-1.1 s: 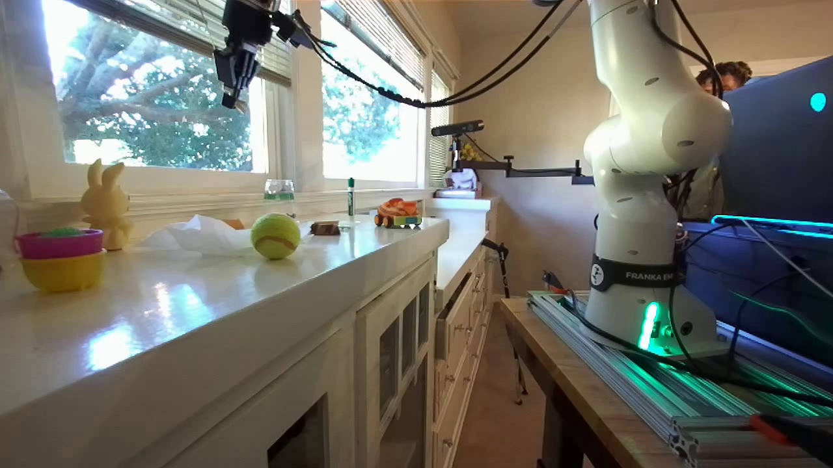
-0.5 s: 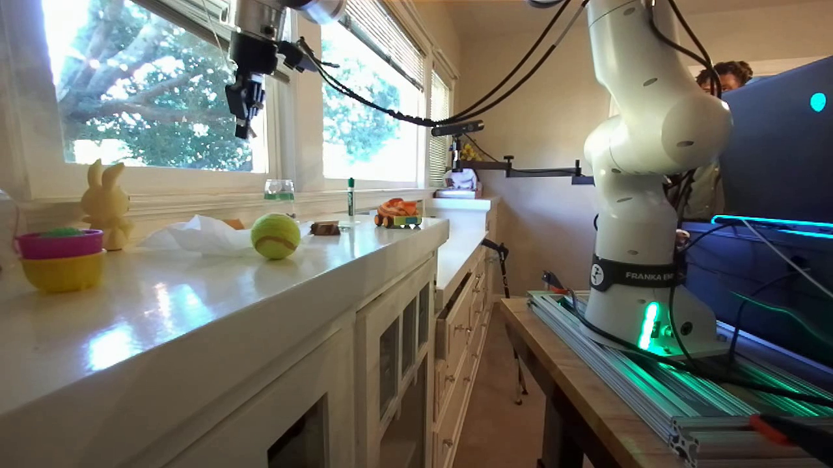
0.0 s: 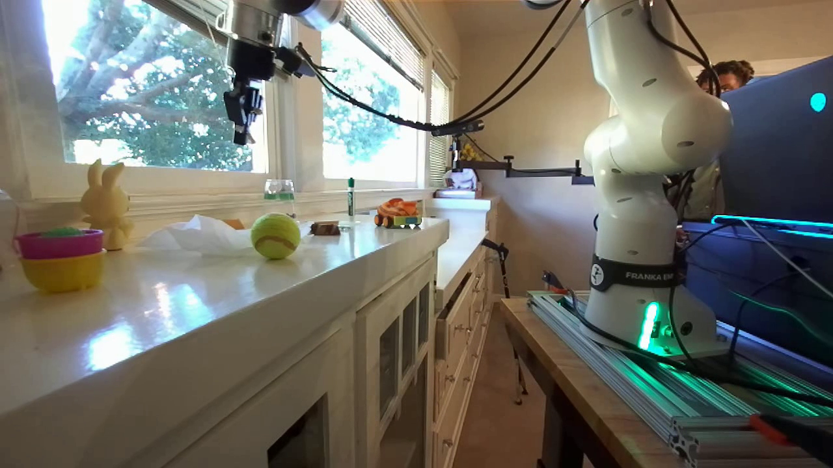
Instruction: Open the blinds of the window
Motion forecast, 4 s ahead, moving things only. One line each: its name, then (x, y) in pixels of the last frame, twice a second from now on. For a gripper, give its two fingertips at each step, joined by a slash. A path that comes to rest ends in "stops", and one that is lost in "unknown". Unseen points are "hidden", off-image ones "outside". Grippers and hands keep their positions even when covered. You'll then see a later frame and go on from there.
gripper: (241, 144)/(241, 144) (246, 153)/(240, 155) (249, 151)/(236, 158) (241, 80)/(218, 78) (247, 34)/(219, 22) (274, 55)/(248, 49) (332, 57)/(307, 51) (303, 53)/(271, 35) (301, 61)/(272, 41)

